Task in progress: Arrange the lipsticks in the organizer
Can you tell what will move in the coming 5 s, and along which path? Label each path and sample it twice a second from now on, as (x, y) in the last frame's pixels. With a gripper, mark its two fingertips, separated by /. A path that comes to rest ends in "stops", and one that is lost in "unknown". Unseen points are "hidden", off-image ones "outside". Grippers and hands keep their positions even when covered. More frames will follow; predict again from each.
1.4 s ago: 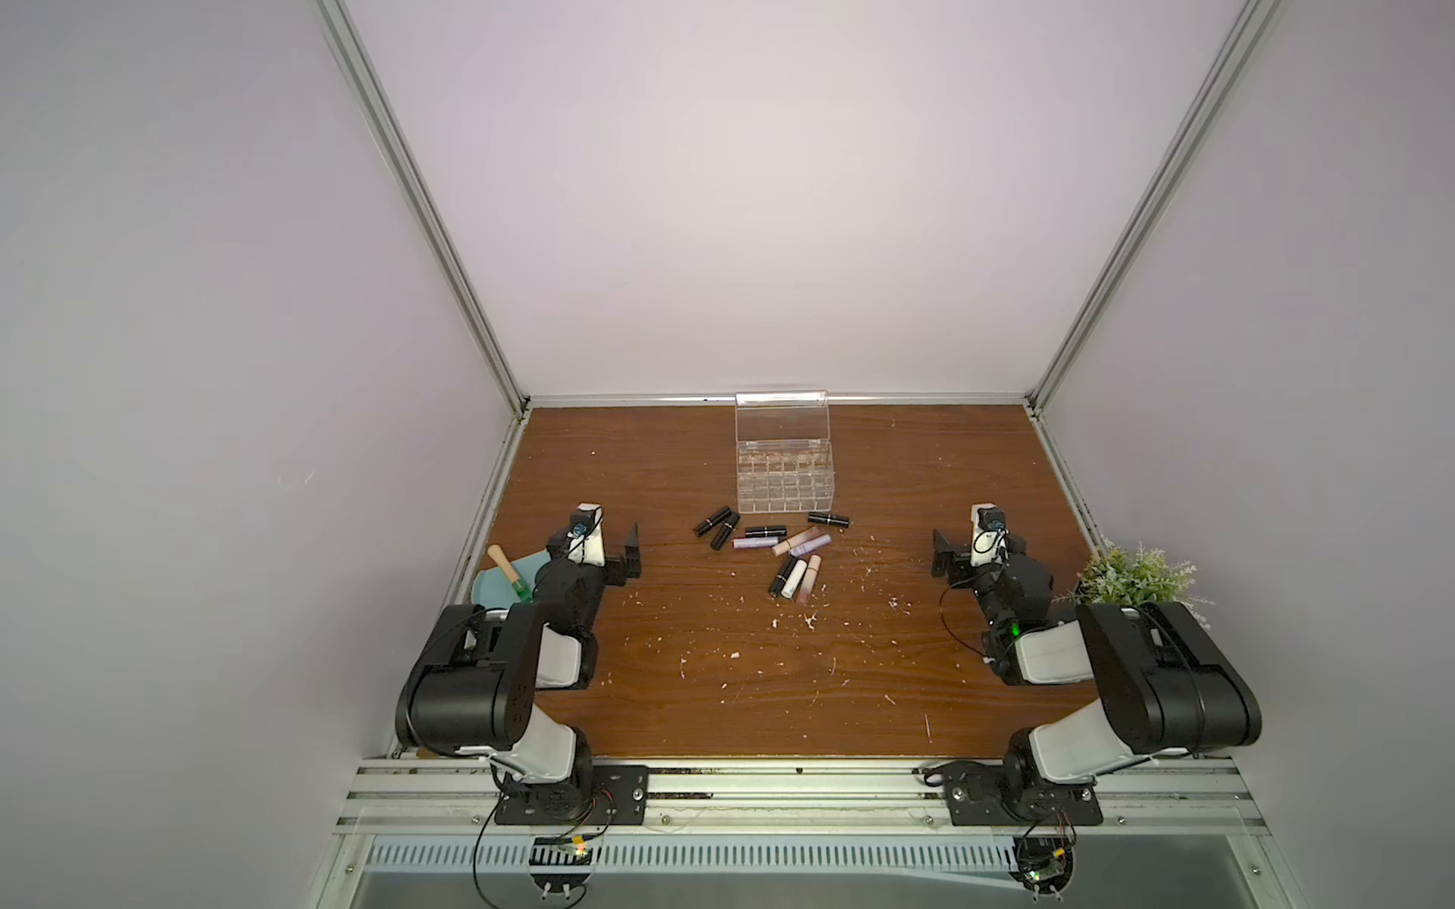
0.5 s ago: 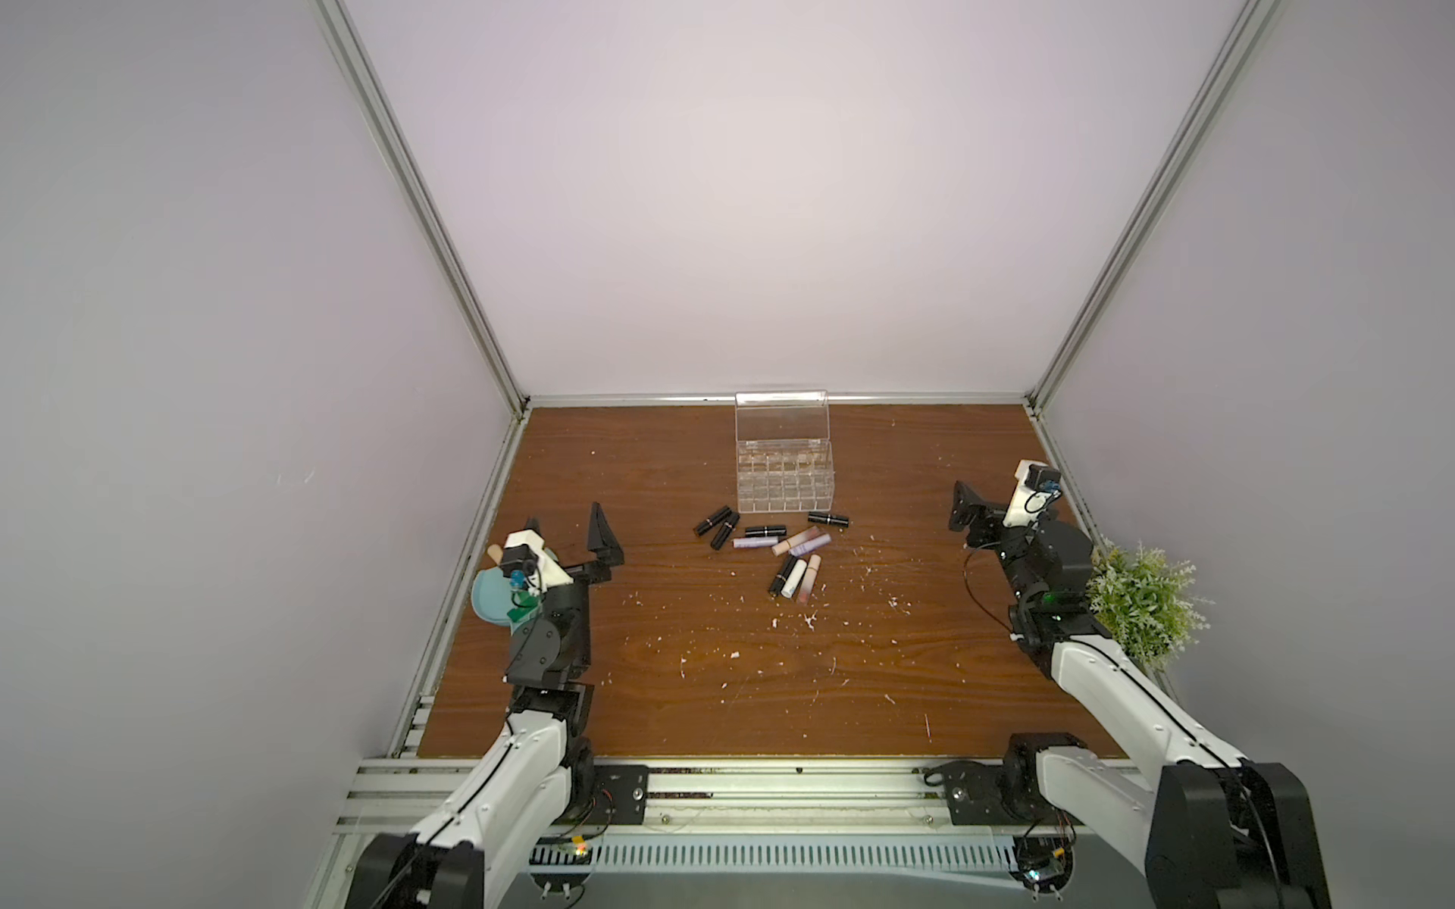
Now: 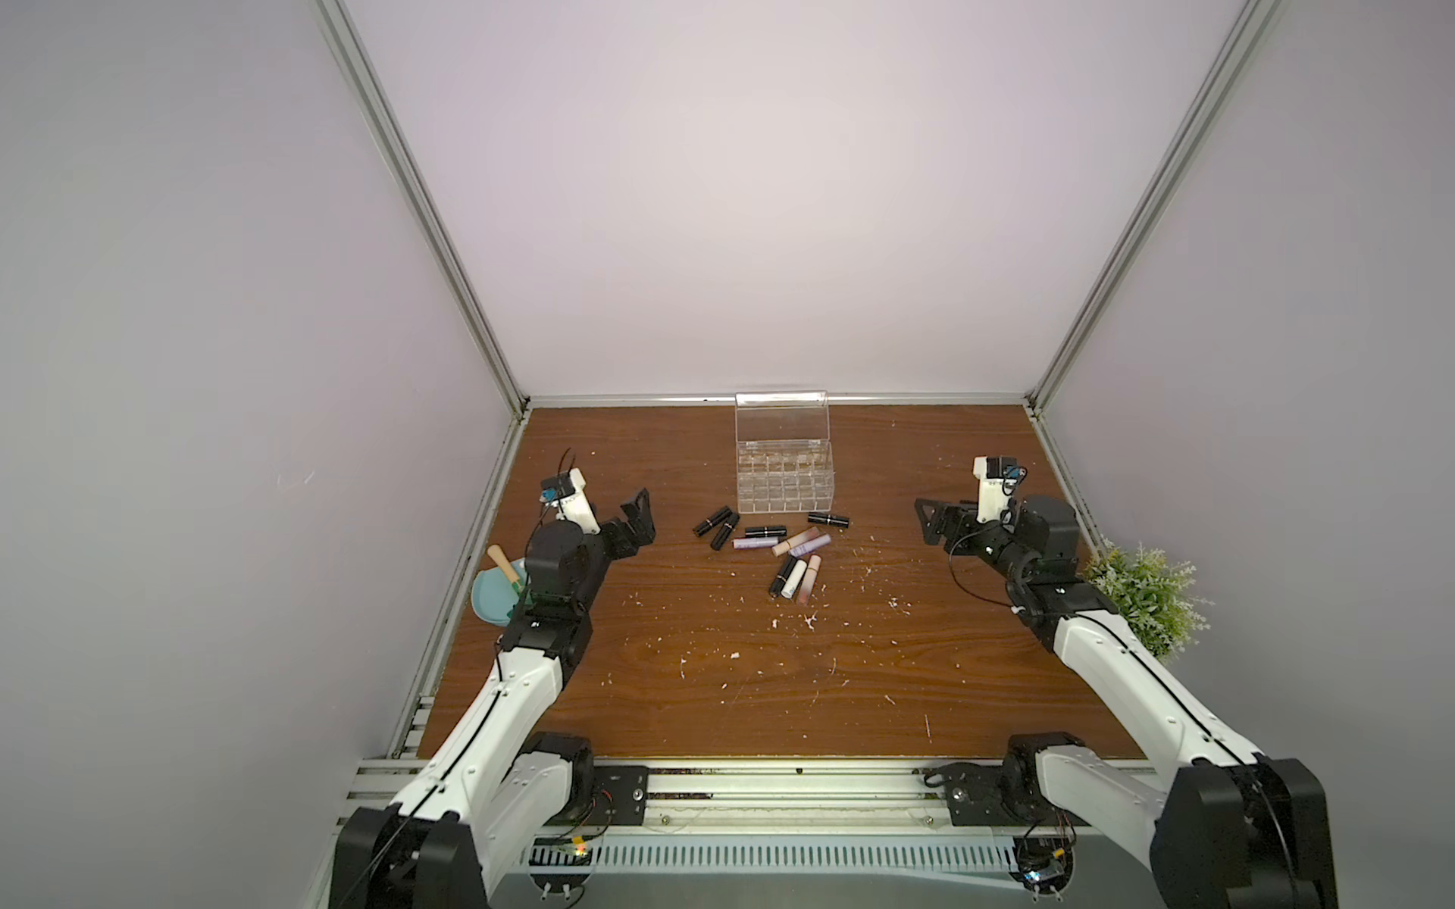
left gripper: (646, 489)/(625, 502) (668, 502)/(652, 505) (690, 516)/(678, 508) (712, 529)/(705, 511) (716, 532)/(707, 514) (721, 534)/(709, 516) (722, 531)/(708, 514) (720, 529)/(707, 517) (711, 528)/(702, 518) (706, 529)/(698, 520) (736, 528)/(730, 519)
right gripper: (916, 500)/(955, 502) (900, 511)/(936, 510) (883, 523)/(917, 517) (866, 534)/(898, 525) (866, 534)/(898, 525) (866, 534)/(898, 525) (865, 534)/(896, 525) (864, 534)/(896, 525) (862, 534)/(894, 525) (862, 534)/(894, 525) (830, 523)/(856, 505)

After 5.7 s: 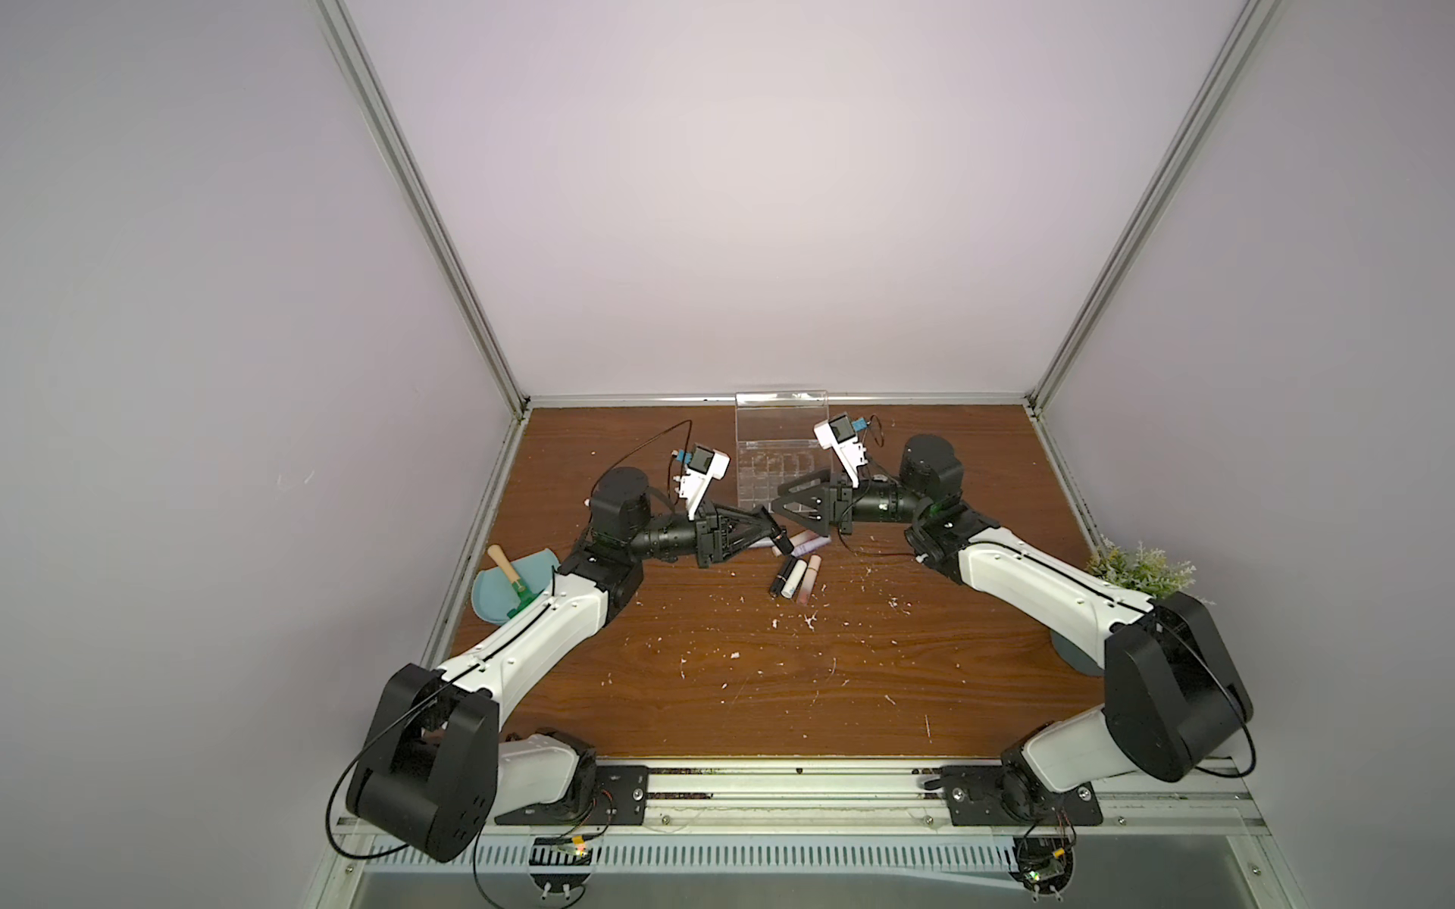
black lipstick: (778, 536) (766, 541) (766, 543) (766, 545) (766, 547) (772, 536) (793, 493) (817, 461) stops
left gripper: (775, 532)/(771, 525) (773, 532)/(768, 523) (773, 532)/(768, 523) (773, 534)/(768, 523) (777, 538)/(770, 521) (770, 540)/(757, 514) (728, 495)/(692, 486) (707, 516)/(671, 509) (707, 516)/(671, 507) (710, 515)/(673, 507) (714, 505)/(680, 505)
right gripper: (775, 507)/(782, 486) (764, 520)/(771, 504) (766, 514)/(773, 498) (766, 514)/(771, 502) (770, 518)/(769, 506) (776, 514)/(774, 502) (795, 480)/(795, 471) (814, 450)/(819, 443) stops

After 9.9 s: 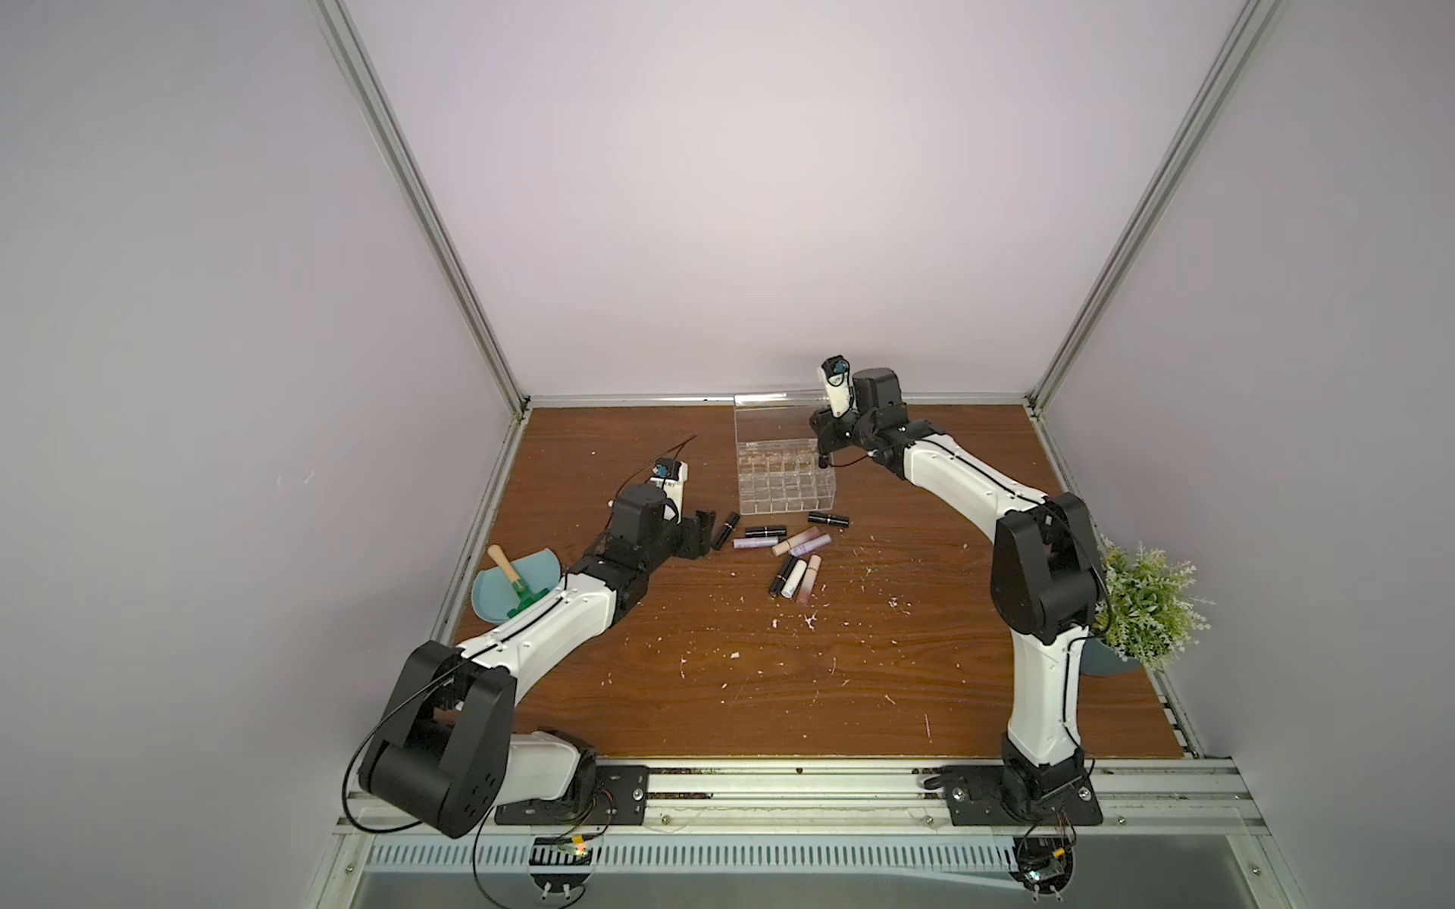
black lipstick: (823, 450) (823, 452) (821, 454) (821, 456) (811, 469) stops
left gripper: (714, 511)/(698, 511) (714, 511)/(698, 511) (714, 511)/(698, 511) (714, 511)/(698, 511) (714, 511)/(698, 511) (718, 518)/(702, 514) (724, 528)/(709, 520) stops
right gripper: (816, 434)/(823, 430) (816, 439)/(823, 434) (816, 443)/(823, 439) (814, 443)/(823, 439) (812, 448)/(825, 442) (823, 457)/(838, 450) (842, 468)/(860, 461) (862, 479)/(882, 473) stops

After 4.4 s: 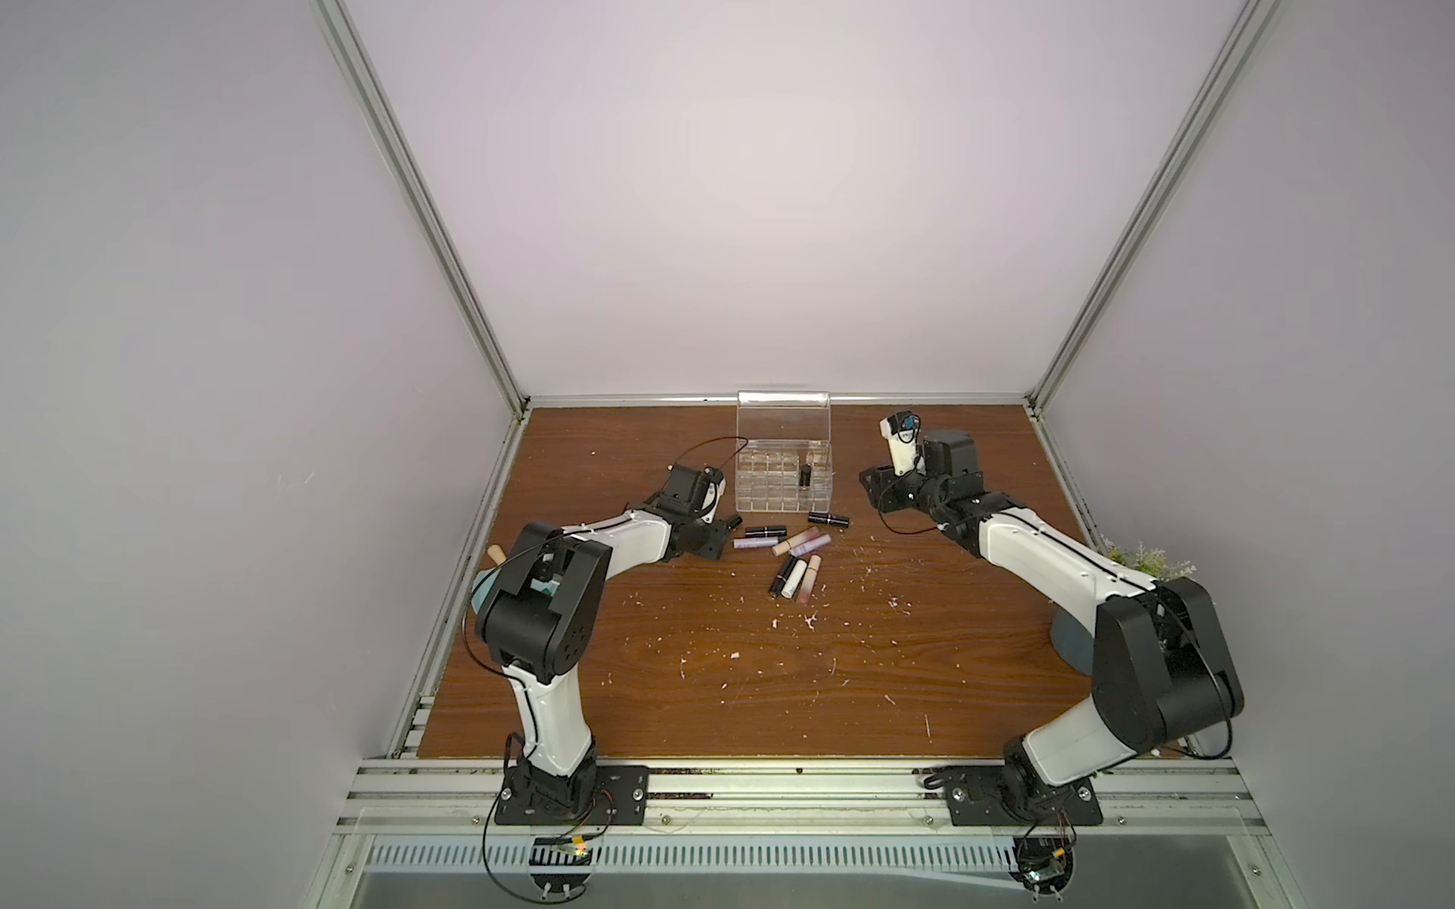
black lipstick: (727, 527) (723, 524) (718, 522) (713, 515) (710, 508) (712, 511) (712, 516) (716, 520) (718, 504) stops
left gripper: (725, 539)/(716, 529) (723, 535)/(715, 526) (721, 531)/(714, 522) (717, 523)/(710, 515) (712, 514)/(706, 508) (716, 518)/(709, 511) (716, 525)/(709, 516) (721, 527)/(714, 520) (723, 511)/(716, 504) stops

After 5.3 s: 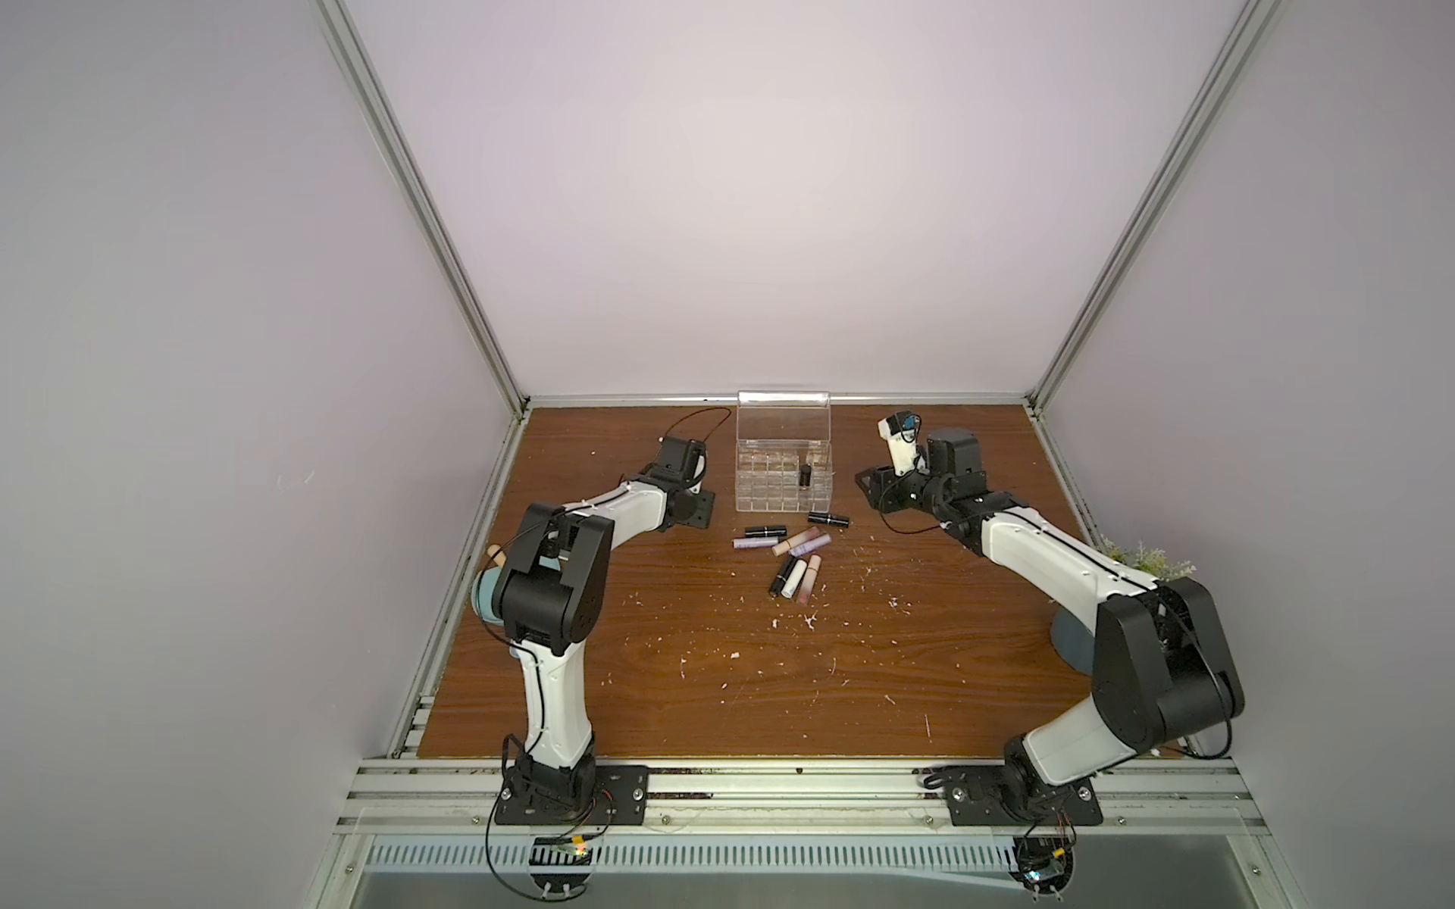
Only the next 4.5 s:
black lipstick: (705, 504) (705, 498) (705, 492) (703, 491) (698, 498) (694, 505) (696, 509) (724, 500) (769, 491) (773, 500)
left gripper: (709, 511)/(702, 504) (709, 505)/(702, 498) (709, 499)/(702, 492) (707, 498)/(701, 492) (703, 506)/(696, 499) (698, 514)/(692, 507) (699, 519)/(693, 512) (724, 514)/(717, 507) (765, 507)/(758, 500) (772, 510)/(766, 504)
right gripper: (857, 479)/(878, 473) (856, 479)/(878, 473) (855, 479)/(878, 473) (855, 479)/(878, 473) (855, 479)/(878, 473) (855, 479)/(878, 473) (851, 480)/(874, 473) (832, 483)/(855, 473) (792, 495)/(807, 474) (781, 487)/(792, 471)

